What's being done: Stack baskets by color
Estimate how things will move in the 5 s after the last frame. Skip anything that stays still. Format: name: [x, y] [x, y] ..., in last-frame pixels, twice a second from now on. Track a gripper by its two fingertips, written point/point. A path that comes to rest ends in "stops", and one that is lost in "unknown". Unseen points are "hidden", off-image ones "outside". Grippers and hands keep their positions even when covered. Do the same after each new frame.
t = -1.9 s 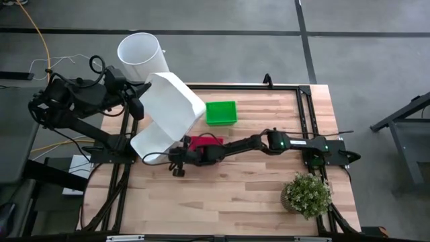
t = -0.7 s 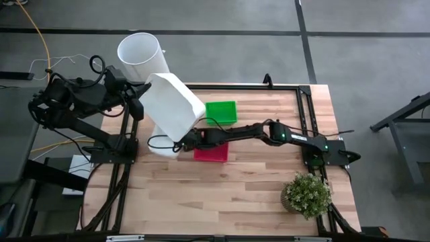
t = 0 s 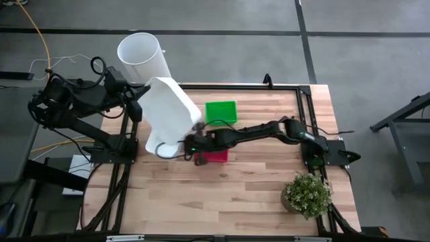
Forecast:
white plastic basket: [169, 111] [169, 138] [165, 139] [163, 139] [161, 143] [162, 143] [162, 143] stops
robot's left gripper: [150, 86]/[150, 86] [160, 109]/[160, 109] [167, 120]/[167, 120] [165, 115]/[165, 115] [165, 118]/[165, 118] [165, 118]/[165, 118] [166, 118]/[166, 118] [171, 119]/[171, 120] [174, 113]/[172, 121] [170, 117]/[169, 127] [173, 135]/[176, 144]
robot's right gripper: [190, 142]/[190, 142] [221, 134]/[221, 134] [228, 135]/[228, 135] stops

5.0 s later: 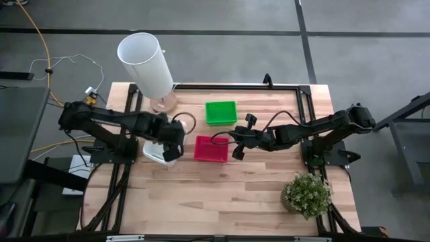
white plastic basket: [165, 141] [168, 138] [170, 135] [172, 132] [169, 132] [167, 133] [166, 135] stops
white plastic basket: [165, 143] [168, 139] [170, 136] [172, 133] [169, 133] [167, 134] [166, 136] stops
robot's left gripper: [173, 135]/[176, 144] [176, 138]/[180, 145] [177, 139]/[180, 143] [178, 140]/[178, 140] [171, 139]/[171, 139] [169, 146]/[169, 146] [169, 146]/[170, 147] [177, 131]/[179, 138] [165, 120]/[166, 120] [164, 135]/[164, 135] [169, 142]/[169, 142]
robot's right gripper: [228, 133]/[228, 133] [228, 133]/[228, 133] [228, 134]/[228, 134] [228, 135]/[228, 135] [228, 135]/[228, 135] [228, 135]/[228, 135] [228, 135]/[228, 135] [228, 136]/[228, 136] [226, 138]/[226, 138] [226, 144]/[226, 144] [226, 146]/[226, 146]

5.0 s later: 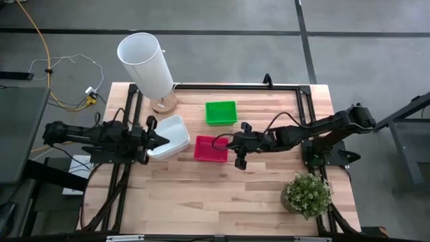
robot's left gripper: [169, 142]/[169, 142] [167, 145]/[167, 145] [167, 146]/[167, 146] [168, 145]/[168, 145] [167, 146]/[167, 146] [165, 154]/[165, 154] [167, 150]/[167, 150] [167, 150]/[167, 150] [165, 154]/[165, 154] stops
robot's right gripper: [226, 146]/[226, 146] [228, 153]/[228, 153] [248, 145]/[248, 145] [259, 144]/[259, 144] [270, 141]/[270, 141] [268, 144]/[268, 144] [266, 146]/[266, 146] [266, 145]/[266, 145] [272, 132]/[272, 132] stops

